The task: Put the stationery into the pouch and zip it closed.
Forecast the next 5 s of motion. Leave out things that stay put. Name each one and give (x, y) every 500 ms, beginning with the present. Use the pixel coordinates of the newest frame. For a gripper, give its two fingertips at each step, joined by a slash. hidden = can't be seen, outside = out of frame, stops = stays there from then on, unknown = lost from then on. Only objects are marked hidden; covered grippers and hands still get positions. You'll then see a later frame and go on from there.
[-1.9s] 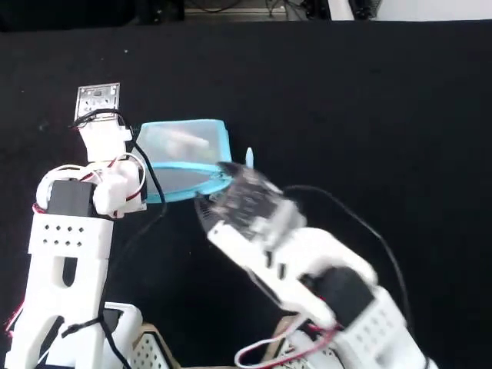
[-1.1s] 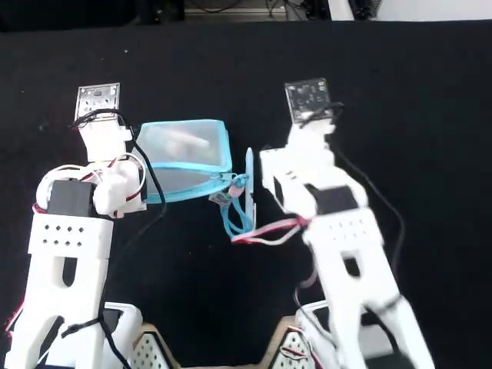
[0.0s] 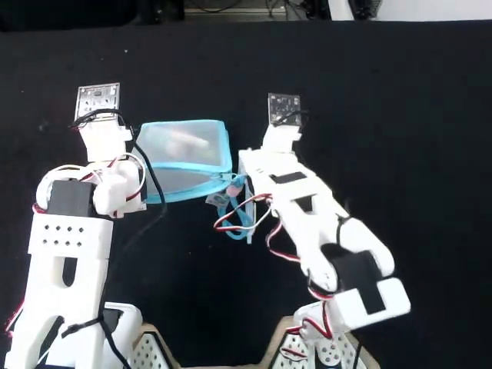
light blue pen: (249, 195) (260, 196) (270, 196) (276, 198) (277, 198) (281, 200) (291, 200) (293, 202) (292, 203) (294, 203) (298, 200)
right gripper: (246, 183)/(271, 175) (260, 172)/(278, 168) (272, 164)/(286, 161) (277, 163)/(291, 159) (276, 162)/(288, 162) (271, 164)/(283, 160) (272, 168)/(284, 160) (271, 173)/(282, 164) (270, 175)/(281, 166) (272, 173)/(283, 165) (277, 170)/(288, 162)

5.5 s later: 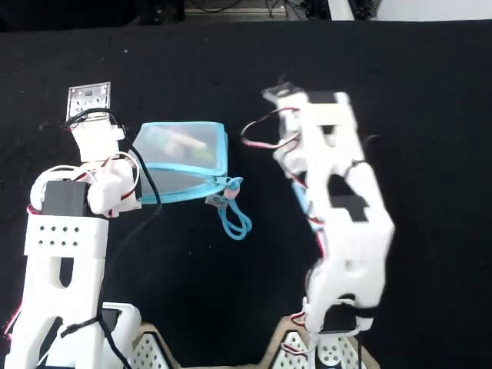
light blue pen: (302, 197) (309, 200) (271, 161) (264, 133) (190, 160) (184, 162) (175, 166) (164, 171) (159, 177) (161, 178) (161, 171)
right gripper: (281, 166)/(292, 159) (289, 163)/(301, 158) (264, 118)/(280, 115) (273, 108)/(288, 101) (195, 143)/(209, 131) (181, 152)/(193, 141) (173, 164)/(183, 154) (170, 178)/(179, 168) (167, 194)/(175, 182) (166, 204)/(176, 187) (171, 207)/(186, 182)

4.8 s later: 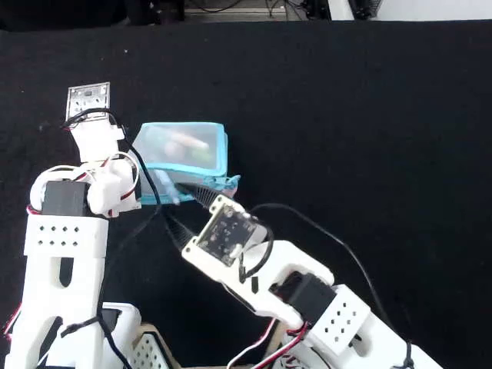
light blue pen: (161, 174) (161, 167) (160, 160) (160, 156) (156, 156) (151, 157) stops
left gripper: (128, 181)/(132, 176) (128, 181)/(132, 176) (128, 181)/(132, 176) (128, 181)/(132, 176) (121, 180)/(125, 175) (114, 178)/(118, 173) stops
right gripper: (161, 210)/(175, 184) (187, 202)/(202, 179) (213, 193)/(230, 174) (218, 197)/(240, 176) (211, 201)/(241, 175) (207, 201)/(244, 172) (202, 199)/(246, 166) (198, 196)/(244, 158) (197, 197)/(218, 166) (201, 194)/(212, 178) (205, 197)/(210, 188)

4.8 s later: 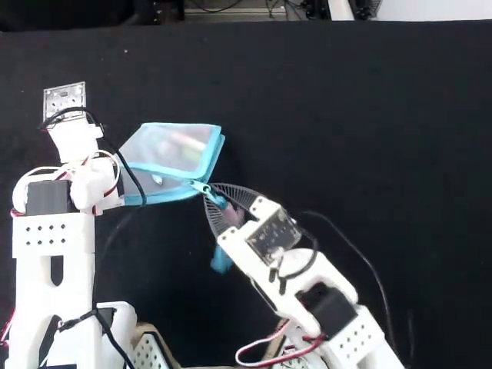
right gripper: (204, 193)/(209, 184) (207, 201)/(212, 192) (207, 201)/(212, 193) (207, 200)/(217, 189) (207, 198)/(216, 187) (206, 193)/(216, 181) (204, 191)/(213, 181) (204, 192)/(212, 181) (204, 192)/(212, 181) (203, 190)/(210, 182) (198, 176)/(204, 168)

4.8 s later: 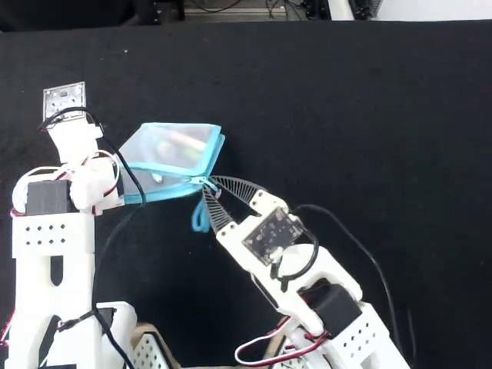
translucent blue zipper pouch: (169, 161) (168, 157) (156, 157) (156, 153) (156, 150) (155, 150) (150, 149) (152, 149) (154, 150) (154, 154) (152, 160)
light blue pen: (151, 156) (151, 152) (141, 155) (144, 153) (146, 151) (145, 151) (141, 150) (143, 150) (144, 151) (144, 154) (143, 158)
left gripper: (114, 178)/(118, 173) (113, 175)/(118, 170) (105, 161)/(109, 156) (104, 150)/(109, 145) (104, 141)/(108, 135) (102, 140)/(107, 135) (97, 139)/(102, 134) (99, 139)/(103, 134) (100, 140)/(105, 134) (100, 137)/(105, 132) (100, 132)/(105, 127)
right gripper: (203, 184)/(209, 177) (188, 158)/(194, 149) (160, 151)/(165, 141) (169, 163)/(181, 147) (176, 179)/(196, 156) (174, 198)/(208, 167) (175, 181)/(201, 155) (181, 173)/(203, 150) (188, 162)/(200, 149) (190, 164)/(198, 155) (189, 174)/(197, 165)

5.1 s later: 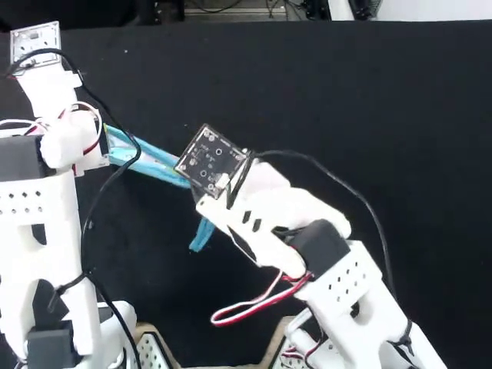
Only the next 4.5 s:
translucent blue zipper pouch: (151, 161) (148, 154) (149, 150) (149, 150) (152, 151) (155, 151) (158, 152) (155, 163) (149, 176) (150, 177)
light blue pen: (143, 158) (140, 153) (141, 151) (141, 151) (148, 158) (155, 167) (163, 176) (164, 190) (163, 204) (164, 205)
left gripper: (100, 131)/(105, 126) (97, 130)/(102, 124) (98, 128)/(103, 123) (98, 128)/(103, 123) (99, 128)/(104, 122) (100, 127)/(106, 121) (101, 126)/(108, 120) (92, 140)/(106, 118) (81, 158)/(104, 115) (100, 180)/(133, 165)
right gripper: (189, 176)/(197, 167) (184, 198)/(207, 170) (193, 201)/(220, 166) (192, 186)/(221, 158) (192, 169)/(215, 146) (191, 151)/(207, 133) (191, 133)/(200, 120) (190, 126)/(198, 115) (190, 123)/(198, 111) (190, 122)/(198, 110)

